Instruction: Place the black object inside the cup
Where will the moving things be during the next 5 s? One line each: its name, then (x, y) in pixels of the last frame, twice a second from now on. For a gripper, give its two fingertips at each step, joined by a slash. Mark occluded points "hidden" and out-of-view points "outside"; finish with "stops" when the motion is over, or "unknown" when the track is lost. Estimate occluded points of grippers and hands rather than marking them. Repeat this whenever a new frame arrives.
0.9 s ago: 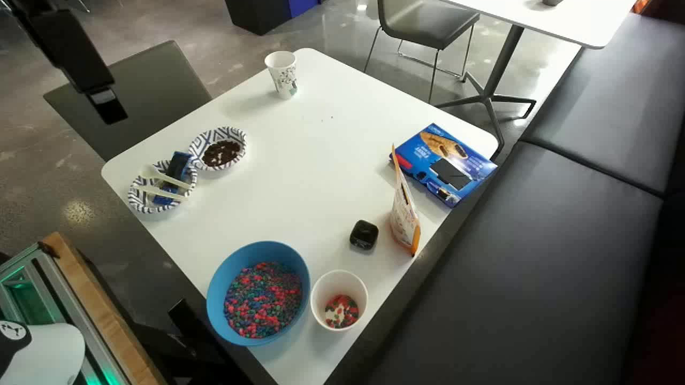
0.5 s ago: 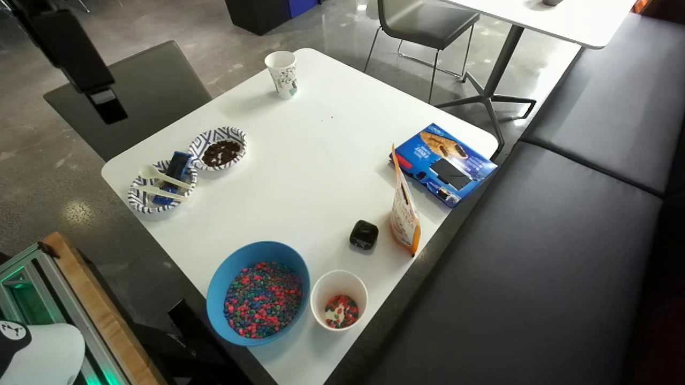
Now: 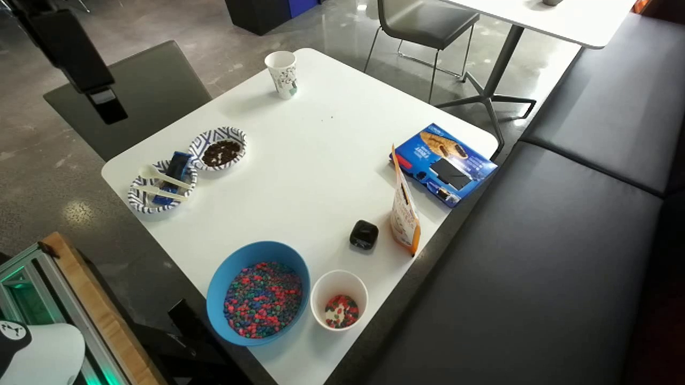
small black case: (364, 235) (364, 235) (364, 235) (364, 235) (364, 235) (364, 235) (364, 235) (364, 235) (364, 235) (365, 235) (363, 216)
gripper: (120, 121)/(92, 94) (128, 119)/(101, 92) (238, 147)/(212, 108) (295, 190)/(276, 151) (322, 221)/(308, 184) (353, 252)/(341, 214) (376, 245)/(361, 210) (375, 239)/(359, 205) (369, 242)/(353, 209) (368, 247)/(359, 226) (366, 229)/(359, 216)

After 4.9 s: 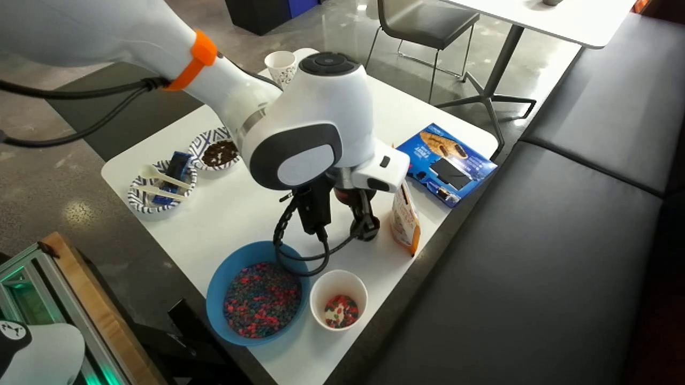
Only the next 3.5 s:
small black case: (365, 227) (348, 147) (306, 70) (274, 23) (276, 26) (278, 37) (280, 53) (281, 71)
gripper: (367, 235)/(360, 221) (354, 157)/(343, 146) (312, 67)/(297, 63) (287, 16)/(271, 17) (285, 25)/(270, 25) (285, 41)/(272, 41) (287, 42)/(270, 42) (295, 39)/(261, 36)

